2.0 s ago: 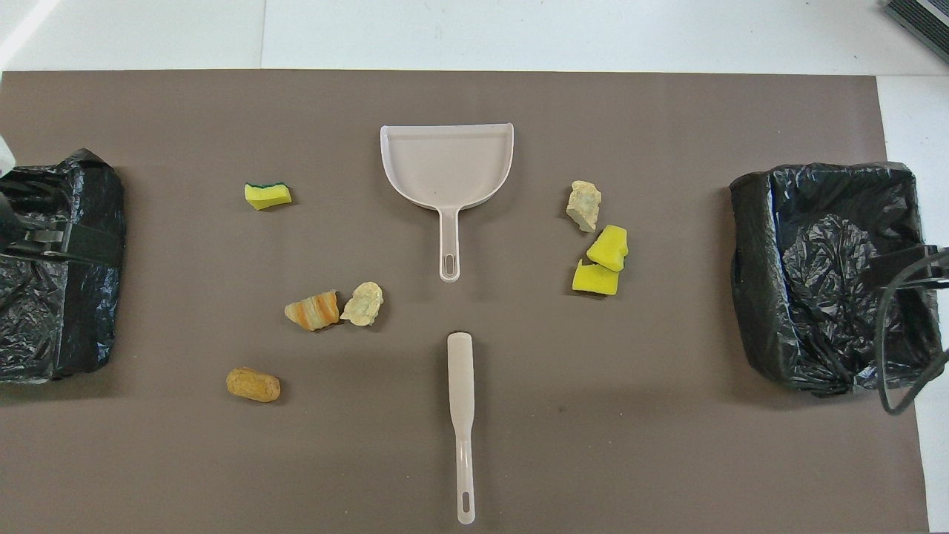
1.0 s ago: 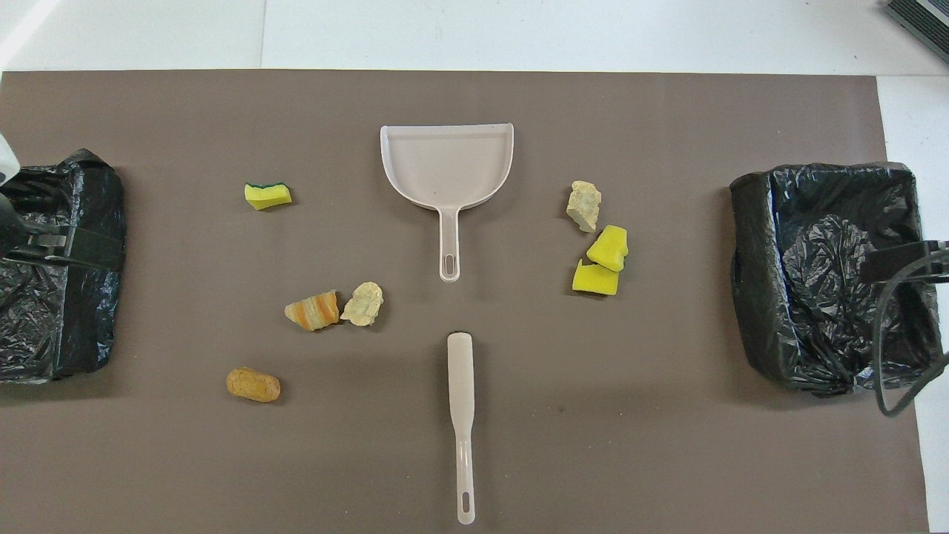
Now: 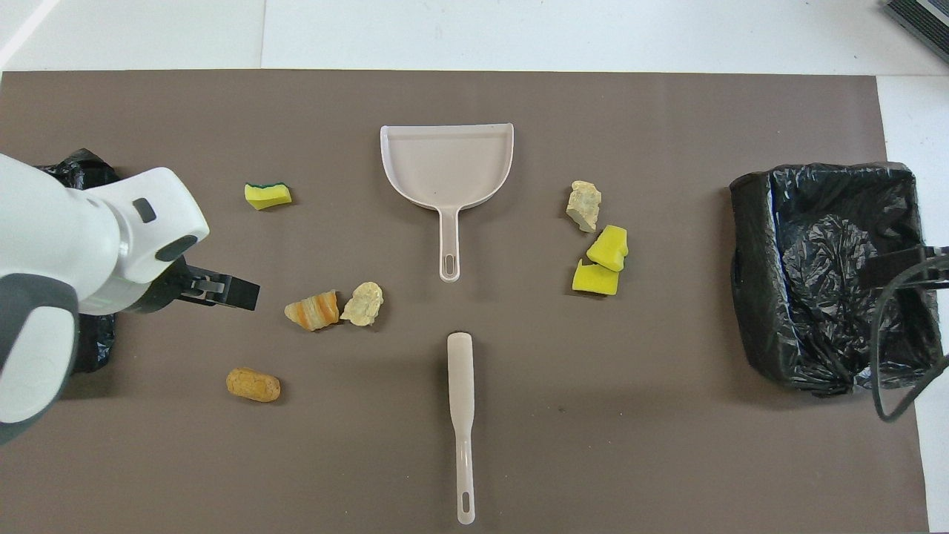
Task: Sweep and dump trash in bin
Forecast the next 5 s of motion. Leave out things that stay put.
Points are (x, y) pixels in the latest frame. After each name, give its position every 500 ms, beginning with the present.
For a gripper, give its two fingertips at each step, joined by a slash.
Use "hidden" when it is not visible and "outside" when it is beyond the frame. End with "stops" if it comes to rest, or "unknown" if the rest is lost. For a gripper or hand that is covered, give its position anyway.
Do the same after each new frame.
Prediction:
beige hand brush: (461, 421) (461, 421) (461, 421) (461, 421) (461, 421) (461, 421) (464, 421) (414, 399) (326, 349) (232, 272) (213, 197)
robot's left gripper: (249, 298)/(177, 285) (358, 335)/(299, 315) (464, 402)/(408, 386) (496, 459)/(442, 446) (496, 464)/(448, 457) (489, 459)/(452, 455) (470, 455)/(455, 454) (433, 442)/(416, 442) (336, 387)/(317, 388) (228, 319)/(210, 317) (202, 232)/(186, 226)
robot's right gripper: outside/(867, 278) outside/(867, 285) outside/(864, 286) outside/(862, 301) outside/(862, 303) outside/(862, 304) outside/(862, 304) (939, 300)/(851, 305) (817, 275)/(736, 272) (618, 213)/(552, 208) (509, 235)/(451, 230)

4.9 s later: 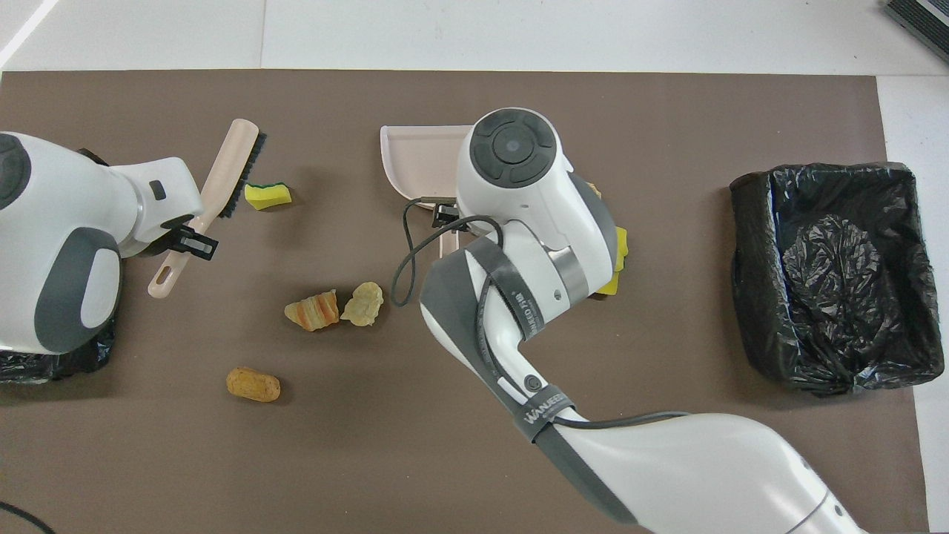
beige dustpan: (448, 178) (448, 178) (448, 178) (455, 178) (460, 182) (463, 184) (460, 183) (466, 181) (494, 207) (491, 278) (471, 313)
beige hand brush: (212, 203) (219, 166) (228, 219) (238, 303) (203, 312) (175, 343) (166, 410) (200, 454) (256, 436) (278, 382) (263, 347)
yellow-green sponge piece: (268, 196) (269, 197) (274, 215) (290, 301) (277, 290) (270, 283) stops
brown nugget: (254, 386) (254, 386) (254, 386) (254, 386) (254, 386) (254, 386) (254, 386) (254, 386) (271, 379) (297, 347) (299, 335)
robot's left gripper: (202, 243)/(186, 236) (203, 198)/(190, 189) (209, 250)/(199, 239) (216, 335)/(206, 323) (176, 347)/(162, 337) (169, 377)/(150, 374) (165, 446)/(146, 448) (203, 504)/(185, 508) (285, 465)/(270, 473) (311, 400)/(298, 411) (296, 367)/(283, 377)
robot's right gripper: (520, 230)/(461, 224) (485, 245)/(430, 241) (466, 259)/(441, 259) (463, 245)/(458, 245) (483, 265)/(474, 266) (500, 248)/(452, 258) (491, 245)/(465, 251) (492, 244)/(475, 251) (579, 243)/(567, 258) (579, 284)/(576, 303) (548, 312)/(547, 331)

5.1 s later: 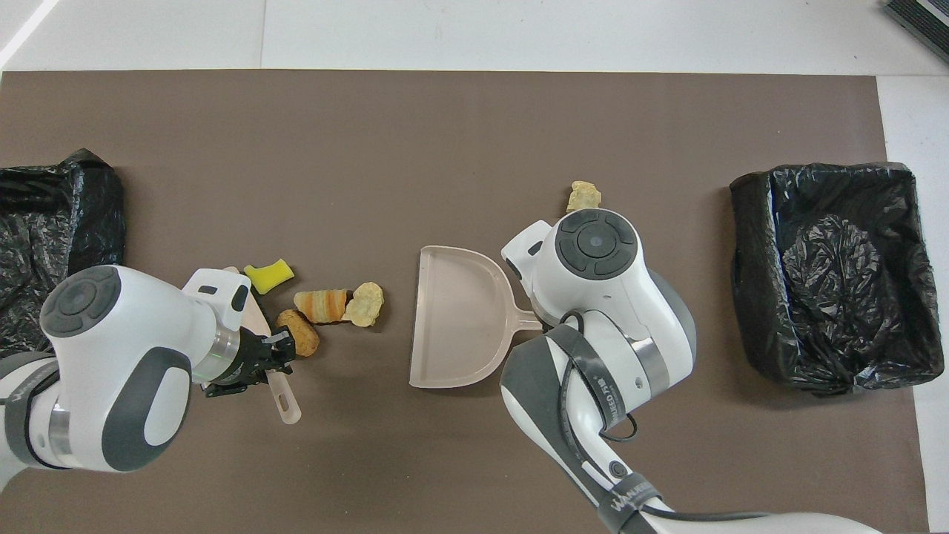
beige dustpan: (467, 317) (471, 322) (472, 323) (475, 323) (477, 323) (484, 316) (496, 300) (499, 302) (509, 311) stops
beige hand brush: (259, 341) (233, 321) (278, 333) (367, 359) (438, 383) (400, 360) (359, 346) (388, 347) (441, 401) (440, 431) (457, 402)
yellow-green sponge piece: (268, 276) (268, 276) (312, 281) (399, 299) (460, 312) (424, 304) (388, 290) (409, 289) (459, 333) (448, 344) (453, 318)
orange-striped croissant piece: (320, 306) (320, 306) (338, 309) (426, 314) (487, 320) (498, 317) (512, 303) (515, 305) (522, 314) stops
pale pastry piece: (363, 304) (363, 304) (379, 303) (447, 288) (480, 283) (489, 279) (506, 264) (509, 267) (516, 276) stops
brown nugget: (298, 334) (298, 334) (322, 337) (405, 354) (473, 362) (488, 358) (499, 344) (503, 347) (510, 356) stops
robot's left gripper: (285, 366)/(271, 375) (237, 350)/(222, 354) (288, 366)/(273, 369) (380, 389)/(365, 391) (466, 424)/(451, 425) (419, 392)/(404, 395) (374, 386)/(357, 389) (421, 378)/(405, 383) (463, 434)/(447, 439) (447, 492)/(430, 496) (478, 436)/(462, 440)
robot's right gripper: (550, 312)/(549, 331) (555, 323)/(553, 342) (555, 324)/(553, 343) (555, 325)/(553, 343) (557, 324)/(555, 343) (563, 322)/(561, 340) (583, 307)/(579, 326) (587, 310)/(583, 328) (592, 321)/(589, 339) stops

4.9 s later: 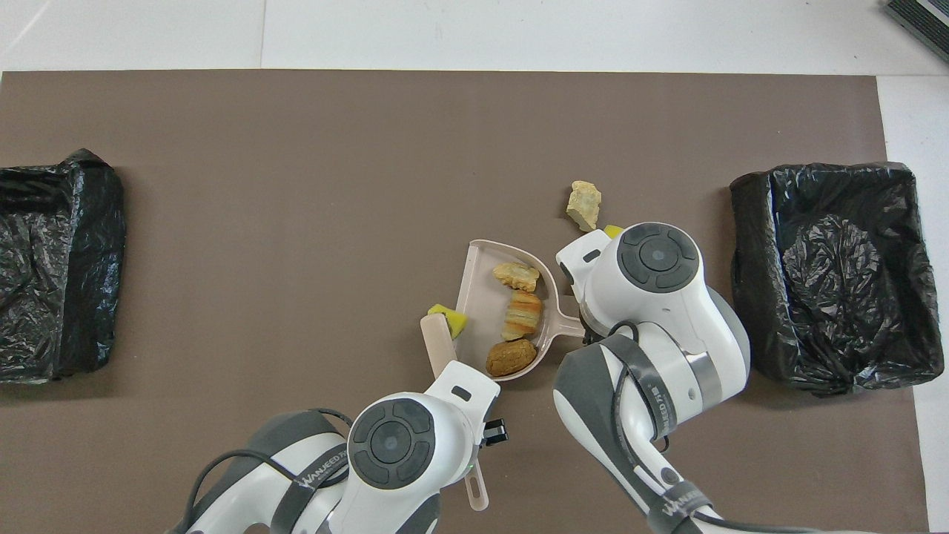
beige dustpan: (509, 311) (509, 311) (509, 311) (509, 311) (509, 311) (544, 287) (594, 252) (756, 247) (914, 265) (943, 275) (948, 279)
beige hand brush: (454, 406) (478, 375) (503, 329) (467, 344) (432, 369) (432, 383) (443, 393) (452, 412) stops
yellow-green sponge piece: (448, 320) (487, 303) (503, 268) (487, 273) (477, 277) (512, 251) (559, 214) (713, 212) (866, 237) (867, 263) (862, 269)
orange-striped croissant piece: (522, 314) (523, 313) hidden hidden (522, 314) (556, 291) (603, 259) (758, 254) (913, 270) (910, 289) (893, 297)
pale pastry piece: (516, 276) (516, 276) (519, 276) (517, 276) (516, 276) (552, 250) (601, 215) (760, 209) (910, 221) (888, 237) (857, 231)
brown nugget: (510, 356) (512, 355) hidden hidden (512, 356) (543, 333) (587, 302) (741, 297) (896, 317) (922, 326) (903, 333)
robot's left gripper: (475, 441)/(459, 446) (507, 407)/(491, 413) (533, 356)/(518, 363) (491, 375)/(476, 381) (452, 403)/(437, 409) (437, 406)/(422, 411) (459, 424)/(443, 427) (469, 448)/(454, 450) (467, 405)/(419, 420) (411, 333)/(351, 353) (321, 296)/(260, 308)
robot's right gripper: (593, 321)/(590, 340) (593, 322)/(590, 340) (593, 322)/(590, 340) (593, 322)/(590, 341) (593, 322)/(590, 341) (601, 316)/(598, 335) (677, 274)/(672, 293) (855, 267)/(850, 287) outside outside outside

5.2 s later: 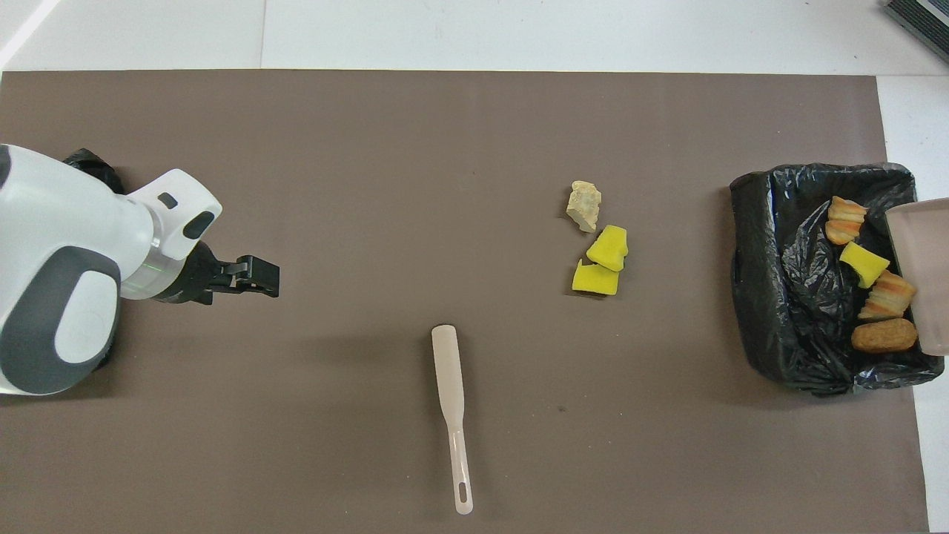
beige dustpan: (948, 279) (921, 262) (801, 224) (659, 208) (552, 201) (462, 200) (444, 204) stops
robot's left gripper: (273, 288)/(211, 296) (174, 282)/(103, 282) (152, 276)/(77, 275) (153, 273)/(77, 271) (152, 271)/(76, 269) (150, 273)/(76, 266) (150, 266)/(75, 259) stops
robot's right gripper: outside outside (929, 255)/(911, 276) (661, 272)/(640, 278) (495, 262)/(475, 261) (453, 266)/(435, 266) (473, 272)/(425, 272) (505, 345)/(440, 346) (493, 454)/(431, 465) (496, 464)/(440, 478) (471, 463)/(440, 472)

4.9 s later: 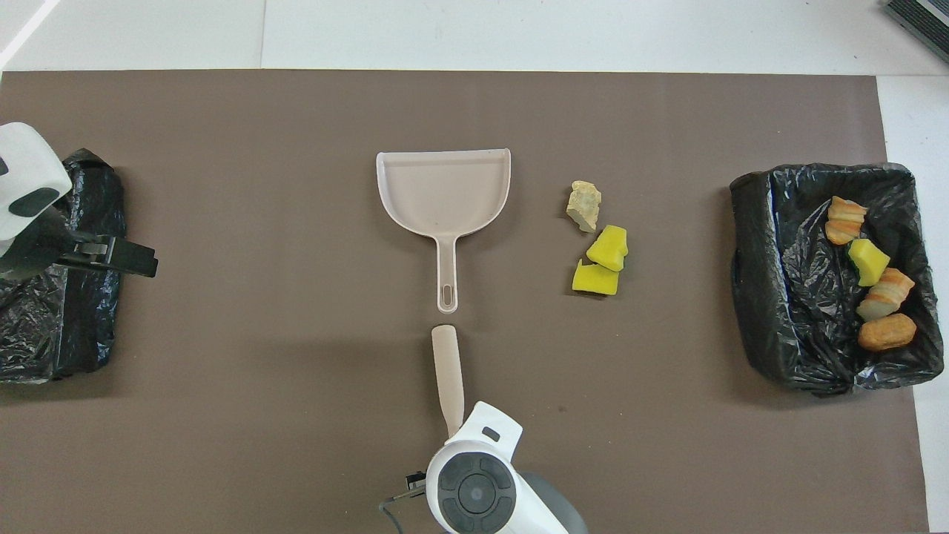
beige hand brush: (452, 414) (449, 408) (447, 399) (455, 398) (464, 396) (476, 395) (470, 396) (487, 383) (583, 367) (671, 317) (693, 282)
robot's left gripper: (149, 266)/(74, 259) (149, 266)/(74, 259) (148, 266)/(73, 258) (148, 266)/(73, 258) (148, 266)/(73, 258) (148, 266)/(73, 258) (148, 266)/(73, 258) (147, 267)/(72, 259) (128, 267)/(48, 259) (207, 254)/(128, 240) (360, 243)/(290, 237)
robot's right gripper: (479, 463)/(436, 475) (460, 457)/(451, 460) (466, 441)/(460, 442) (486, 445)/(481, 447) (501, 435)/(481, 446) (508, 428)/(477, 449) (500, 432)/(487, 441) (504, 423)/(489, 430) (605, 433)/(587, 437) (709, 369)/(690, 371) (713, 319)/(696, 324)

